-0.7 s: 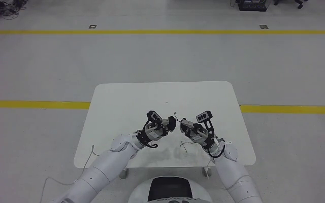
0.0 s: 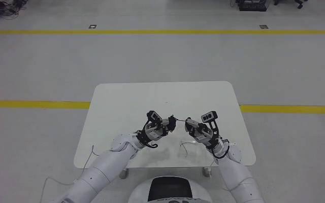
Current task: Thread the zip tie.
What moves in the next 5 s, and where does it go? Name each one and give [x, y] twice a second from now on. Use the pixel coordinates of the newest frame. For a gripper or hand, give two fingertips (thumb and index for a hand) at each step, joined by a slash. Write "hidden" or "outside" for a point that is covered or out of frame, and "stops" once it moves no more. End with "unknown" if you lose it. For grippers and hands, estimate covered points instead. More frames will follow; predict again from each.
robot's right gripper: [186, 119]/[186, 119] [189, 118]/[188, 119] [191, 118]/[190, 118] [191, 118]/[191, 118] [193, 118]/[193, 118] [194, 118]/[194, 118] [195, 117]/[194, 118] [196, 117]/[195, 117] [199, 118]/[199, 118] [206, 118]/[195, 123] [219, 115]/[198, 125]

